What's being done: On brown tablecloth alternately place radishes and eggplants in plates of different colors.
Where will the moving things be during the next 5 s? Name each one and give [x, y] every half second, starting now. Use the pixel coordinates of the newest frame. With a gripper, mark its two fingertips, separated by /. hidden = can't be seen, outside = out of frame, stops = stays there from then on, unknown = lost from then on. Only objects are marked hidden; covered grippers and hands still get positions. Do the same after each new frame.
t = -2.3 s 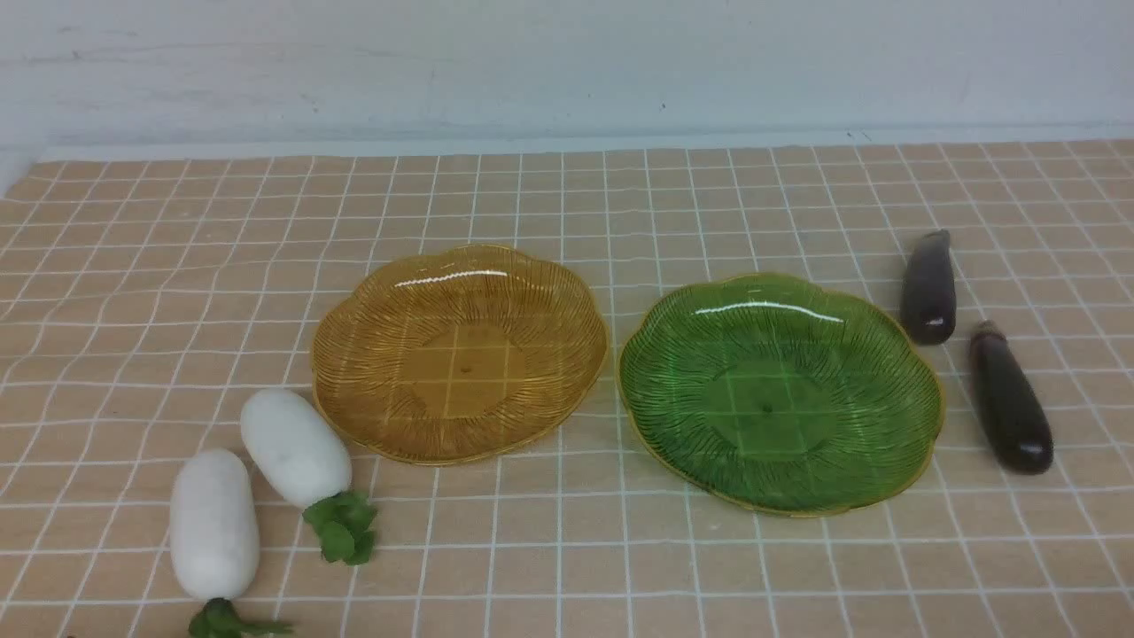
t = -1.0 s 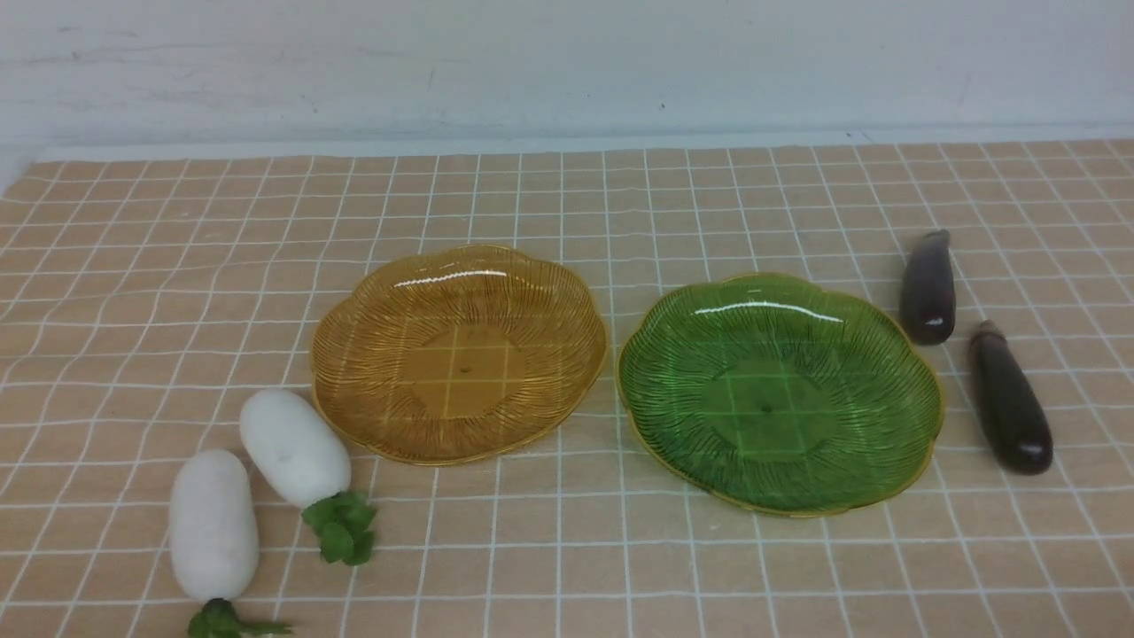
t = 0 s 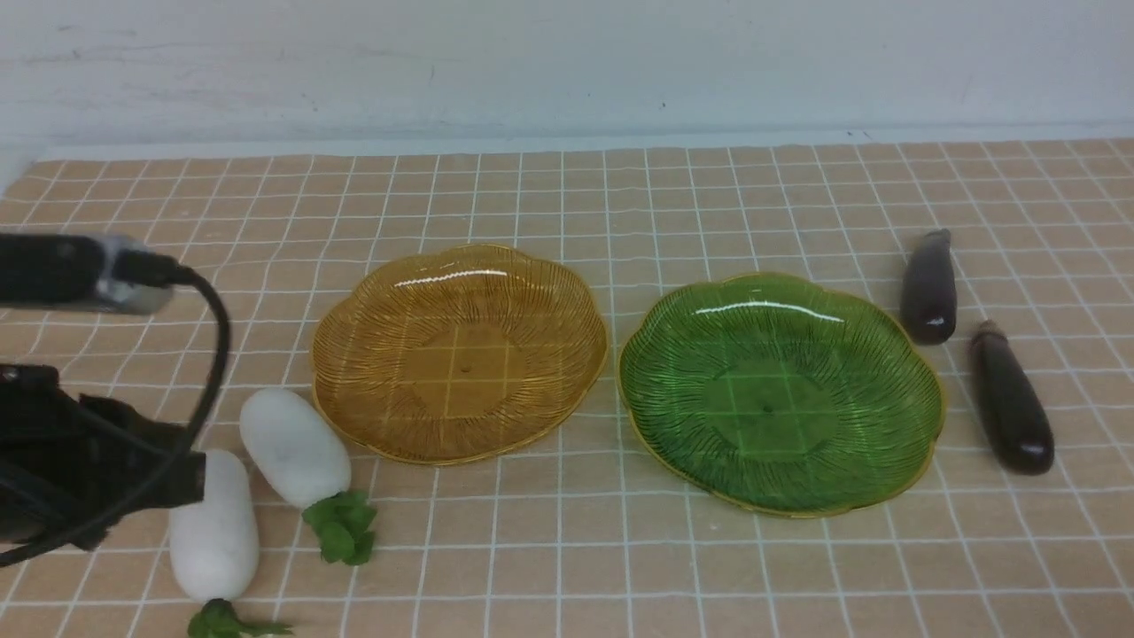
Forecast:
white radish with green leaves: [216, 539] [216, 539] [216, 539] [229, 523] [294, 446] [359, 368] [403, 348] [414, 356] stops
white radish with green leaves: [307, 470] [307, 470] [307, 470] [307, 470] [307, 470] [307, 470] [307, 470] [307, 470] [299, 473] [287, 478] [281, 483]
robot's left gripper: [175, 407]/[175, 407] [128, 530]/[128, 530] [157, 469]/[237, 469] [164, 557]/[235, 554] [217, 324]/[278, 322] [367, 305]/[424, 300] [324, 290]/[411, 289] [185, 355]/[185, 355] [229, 379]/[279, 368] [216, 427]/[304, 405] [195, 430]/[266, 419]
robot's right gripper: outside outside [1037, 472]/[1037, 472] [1036, 477]/[1036, 477] [1035, 482]/[1035, 482] [1027, 520]/[1027, 520] [1026, 529]/[1026, 529] [1026, 529]/[1026, 529] [1026, 529]/[1026, 529] [1027, 523]/[1027, 523] [1028, 520]/[1028, 520]

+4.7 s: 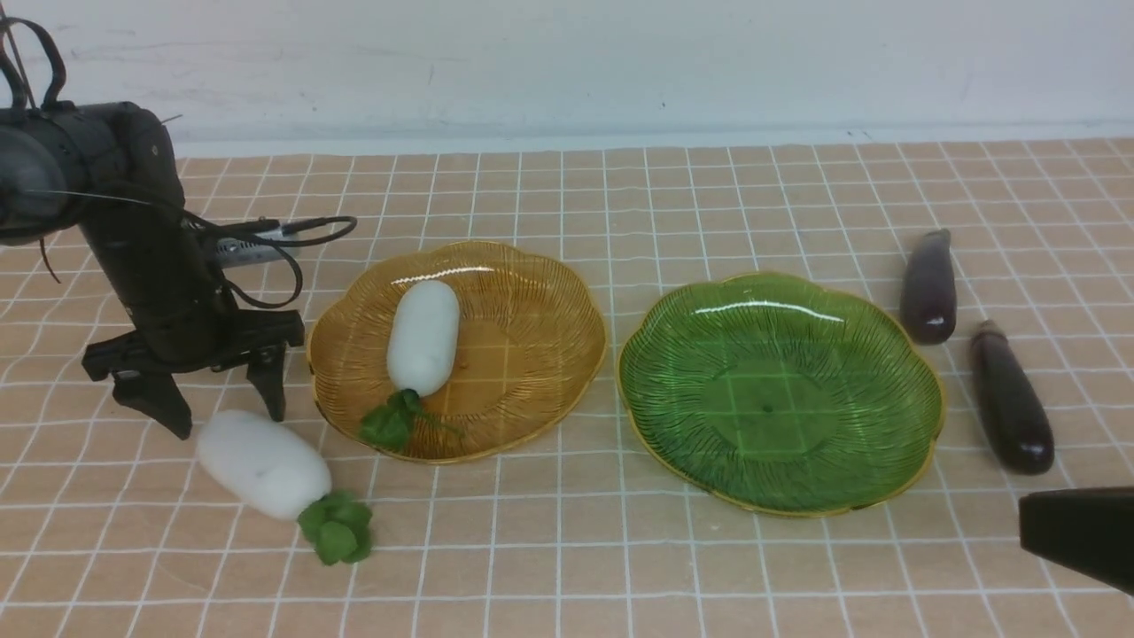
white radish with green leaves: [282, 480] [280, 484] [281, 484] [280, 485] [280, 486] [248, 496] [302, 395] [442, 329] [489, 356] stops
dark purple eggplant: [1012, 402] [1012, 402] [1012, 402] [1012, 402] [1012, 402] [1012, 402] [1012, 402] [1012, 402] [1012, 402] [984, 391] [914, 364]
robot's left gripper: [198, 430]/[278, 417] [195, 436]/[265, 423] [167, 324]/[170, 324] [208, 419]/[209, 419] [192, 451]/[267, 418] [193, 479]/[283, 439] [220, 339]/[276, 332] [455, 246]/[507, 246] [454, 254]/[509, 257] [359, 195]/[359, 195] [266, 378]/[266, 378]
robot's right gripper: [1027, 521]/[1027, 521] [1028, 520]/[1028, 520] [1027, 523]/[1027, 523] [1025, 534]/[1025, 534] [1026, 534]/[1026, 534] [1025, 536]/[1025, 536] [1030, 511]/[1030, 511] [1039, 471]/[1039, 471] outside [1051, 318]/[1122, 329] [989, 378]/[1031, 385]

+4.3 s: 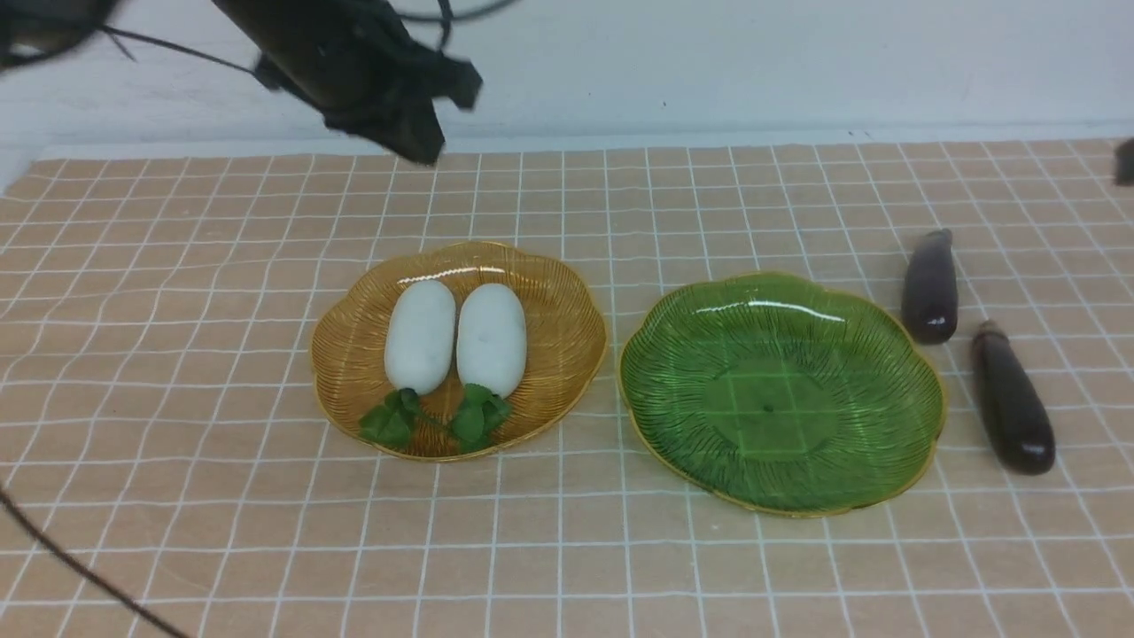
dark purple eggplant: [1012, 402] [942, 375] [873, 348] [793, 338] [696, 388] [686, 388] stops
dark purple eggplant: [928, 291] [928, 291] [928, 291] [928, 291] [928, 291] [936, 279] [911, 285] [840, 333] [799, 362] [759, 392] [742, 404]
robot's left gripper: [419, 130]/[419, 130] [289, 369]/[289, 369] [271, 359]/[271, 359] [272, 358]/[272, 358] [262, 388]/[262, 388] [258, 400]/[258, 400] [255, 400]/[255, 400] [255, 400]/[255, 400] [255, 400]/[255, 400] [264, 378]/[264, 378] [219, 410]/[219, 410]
robot's right gripper: [1126, 247]/outside [970, 388]/[1046, 403] [861, 274]/[899, 283] [727, 309]/[794, 316] [888, 185]/[971, 188] [893, 298]/[942, 310] [824, 286]/[874, 289] [768, 266]/[846, 268] outside outside outside

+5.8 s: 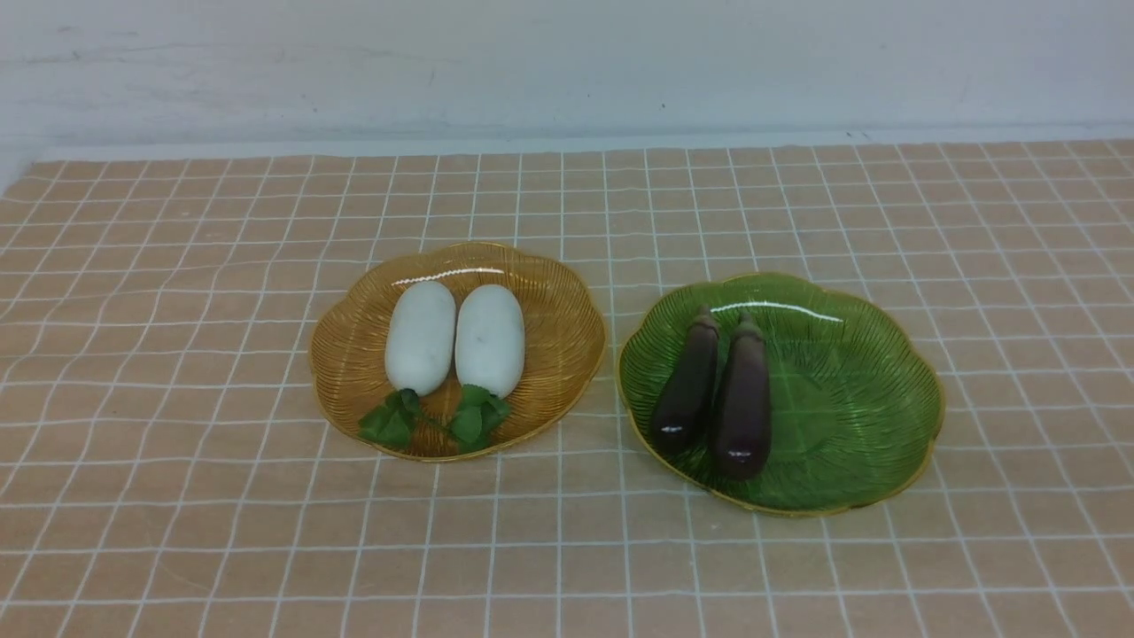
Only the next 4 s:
robot's left gripper: outside outside [33, 614]/[33, 614] outside stops

